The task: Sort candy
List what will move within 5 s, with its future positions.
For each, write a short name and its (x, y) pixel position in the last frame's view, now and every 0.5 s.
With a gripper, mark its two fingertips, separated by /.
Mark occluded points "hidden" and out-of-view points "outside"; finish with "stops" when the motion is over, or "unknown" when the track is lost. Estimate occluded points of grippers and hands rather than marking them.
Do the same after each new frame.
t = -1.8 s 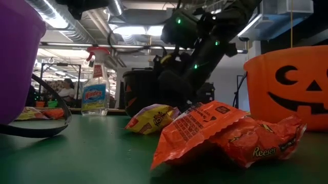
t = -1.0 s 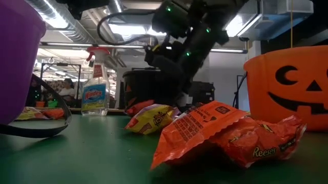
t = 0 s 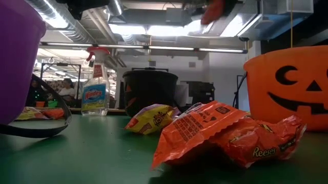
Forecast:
orange candy packet: (213, 10) (253, 2) (298, 47) hidden hidden hidden hidden hidden hidden hidden hidden
robot's right gripper: (227, 16)/(225, 18) outside/(274, 0) (307, 56)/(306, 57) (306, 55)/(303, 58) (281, 34)/(278, 40) outside (175, 61)/(169, 61) (170, 114)/(164, 106) (158, 115)/(155, 111) (143, 78)/(141, 78) (127, 116)/(129, 107)

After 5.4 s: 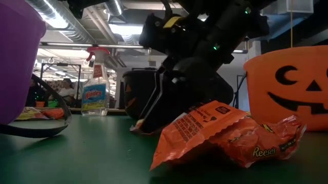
yellow Sour Patch packet: (152, 123) (150, 120) hidden hidden hidden (35, 3) hidden hidden hidden hidden hidden
robot's right gripper: (143, 136)/(143, 126) (141, 123)/(141, 123) (116, 58)/(116, 58) outside outside outside outside outside (255, 64)/(242, 67) (222, 127)/(221, 125) (208, 108)/(207, 106)

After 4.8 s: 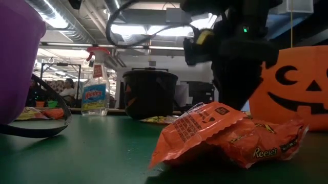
robot's right gripper: (222, 127)/(220, 125) (214, 115)/(212, 110) (222, 136)/(219, 132) (220, 131)/(218, 129) (223, 129)/(222, 128) (213, 60)/(212, 63) (259, 31)/(258, 33) (289, 47)/(288, 48) (291, 48)/(290, 50) (277, 47)/(276, 51) (215, 9)/(214, 25)

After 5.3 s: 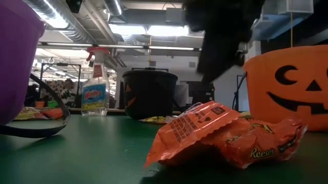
red candy bar: hidden hidden hidden hidden hidden hidden hidden (172, 53) (162, 55) (155, 57) hidden
robot's left gripper: outside outside outside outside outside outside outside outside outside outside (101, 4)/outside
robot's right gripper: (200, 74)/(205, 83) (172, 120)/(181, 127) (197, 134)/(202, 132) (199, 101)/(206, 101) (222, 134)/(229, 131) (224, 136)/(227, 132) (202, 109)/(203, 109) (168, 53)/(169, 53) (161, 54)/(162, 54) (154, 56)/(155, 56) (158, 56)/(163, 58)

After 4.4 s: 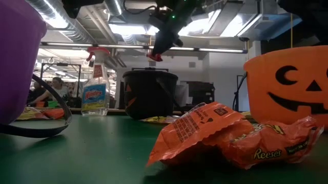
robot's left gripper: outside (102, 3)/outside (101, 5)/outside stops
robot's right gripper: (153, 55)/(154, 56) (156, 56)/(160, 58) (171, 41)/(175, 44) outside/(188, 1) outside outside outside outside/(275, 2) outside outside outside

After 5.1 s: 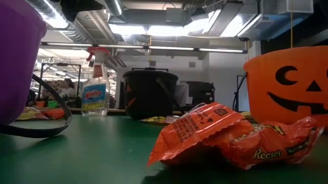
robot's right gripper: outside outside outside outside outside (257, 4)/(256, 4) (268, 34)/(267, 35) (267, 29)/(267, 36) outside/(272, 1) outside outside

